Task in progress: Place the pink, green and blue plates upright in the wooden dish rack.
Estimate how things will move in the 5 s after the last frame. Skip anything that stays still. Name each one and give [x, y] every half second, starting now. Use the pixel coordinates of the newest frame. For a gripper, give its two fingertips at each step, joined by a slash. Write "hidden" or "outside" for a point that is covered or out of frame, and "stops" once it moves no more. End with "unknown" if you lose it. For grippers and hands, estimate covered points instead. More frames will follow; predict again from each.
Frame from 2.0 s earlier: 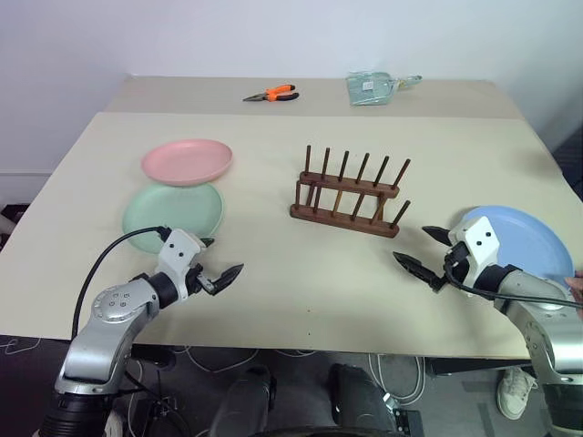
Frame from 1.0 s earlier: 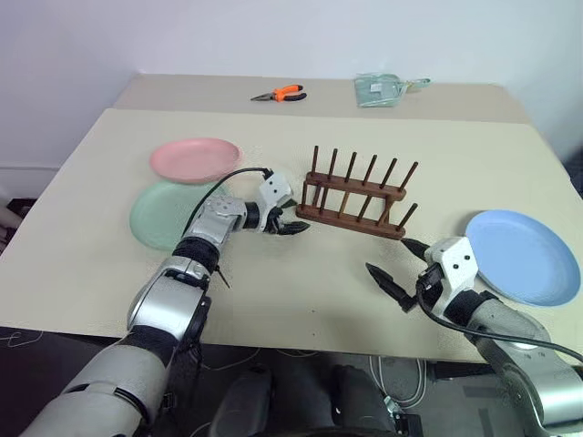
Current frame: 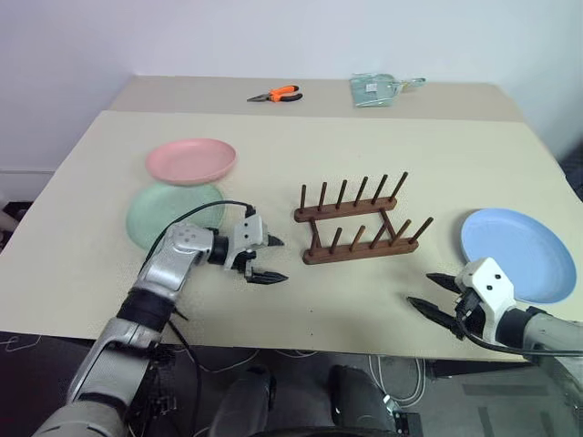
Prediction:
wooden dish rack: [359, 223] [363, 210] [353, 191] stops
pink plate: [191, 161] [191, 161] [184, 163] [186, 162] [187, 160] [259, 136] [353, 105] [373, 115] [410, 128] [411, 156] [410, 162]
blue plate: [518, 255] [517, 255] [510, 250] [513, 251] [514, 253] [512, 252] [512, 251] [510, 250] stops
left gripper: [289, 278]/[284, 243] [331, 256]/[322, 242] [306, 237]/[293, 223] [157, 135]/[123, 138] [166, 171]/[146, 175] [232, 149]/[224, 156] [306, 120]/[304, 128] [312, 167]/[303, 157] [317, 230]/[298, 198] [286, 204]/[256, 182] [108, 206]/[77, 207]
right gripper: [406, 298]/[425, 275] [399, 249]/[410, 239] [378, 240]/[390, 229] [353, 248]/[379, 218] [348, 239]/[373, 208] [348, 201]/[364, 189] [346, 155]/[352, 168] [369, 156]/[375, 162] [400, 150]/[409, 150] [424, 129]/[450, 118] [363, 118]/[410, 66]

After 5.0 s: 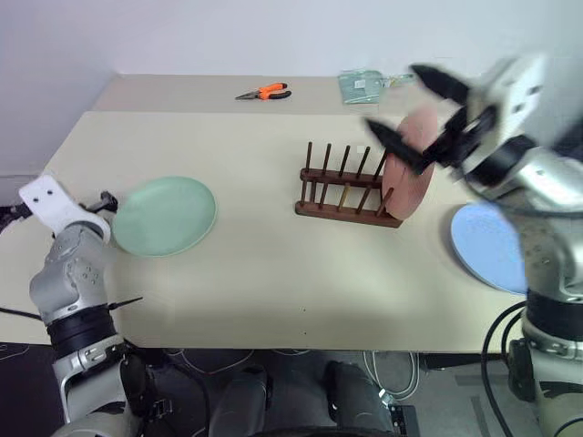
green plate: [165, 216] [178, 210] [290, 133] [328, 118] [361, 98] [358, 129] [357, 153] [360, 157] stops
blue plate: [507, 248] [507, 249] [497, 242] [498, 242] [498, 242] [498, 242] [499, 241] [502, 243] [508, 244] [509, 165] [376, 23]
left gripper: [108, 206]/[77, 207] [149, 222]/[151, 230] [237, 118]/[235, 127] [253, 149]/[240, 148] [254, 192]/[229, 180] [279, 219]/[256, 203] [299, 240]/[279, 221] [309, 249]/[291, 228] [314, 260]/[299, 236] [302, 248]/[284, 227] [258, 218]/[238, 203]
right gripper: [363, 118]/[410, 66] [285, 214]/[311, 165] [293, 162]/[282, 212] [319, 135]/[318, 158] [350, 103]/[359, 104] [347, 102]/[355, 103] [345, 104]/[354, 105] [455, 113]/[508, 92] [451, 258]/[465, 252] [474, 175]/[486, 177] [410, 0]/[422, 0]

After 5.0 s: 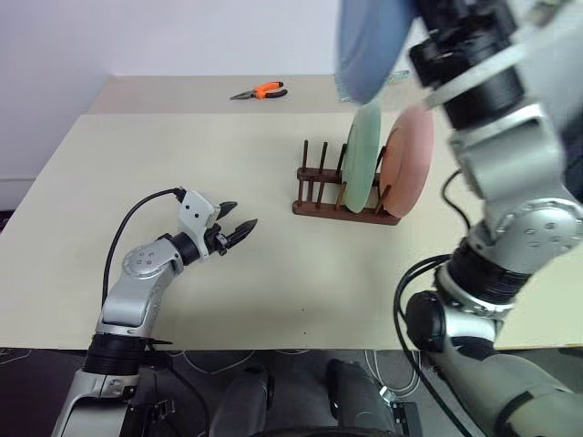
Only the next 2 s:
blue plate: [376, 23] [314, 109] [312, 138] [311, 153] [309, 152]
left gripper: [258, 218]/[238, 203] [254, 226]/[234, 209] [255, 227]/[235, 210] [248, 225]/[227, 210] [235, 225]/[213, 210]
right gripper: [410, 0]/[422, 0] [310, 67]/[318, 68] [319, 69]/[340, 64] [378, 114]/[414, 98] [438, 228]/[468, 210]

